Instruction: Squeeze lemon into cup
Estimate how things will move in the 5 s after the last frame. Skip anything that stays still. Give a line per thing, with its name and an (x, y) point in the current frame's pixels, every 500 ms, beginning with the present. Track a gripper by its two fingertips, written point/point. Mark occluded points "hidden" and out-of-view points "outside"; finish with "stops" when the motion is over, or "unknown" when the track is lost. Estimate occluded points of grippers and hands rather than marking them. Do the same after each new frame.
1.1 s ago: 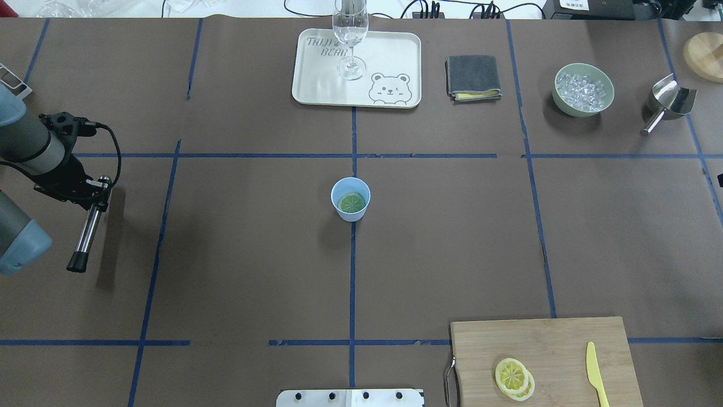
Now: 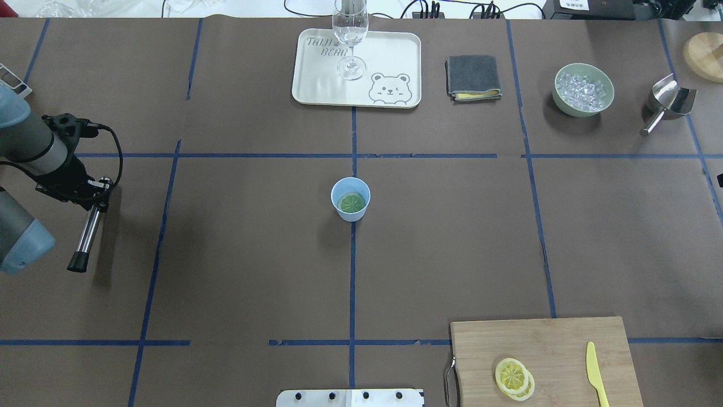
robot's left gripper: (92, 208)/(105, 209) (94, 207)/(107, 208) (94, 207)/(108, 208) (85, 204)/(115, 207) (67, 171)/(109, 177) outside/(2, 134) outside outside outside outside outside
robot's right gripper: (722, 183)/outside (721, 183)/outside (721, 183)/outside (721, 183)/outside (720, 183)/outside (716, 184)/outside outside outside outside stops

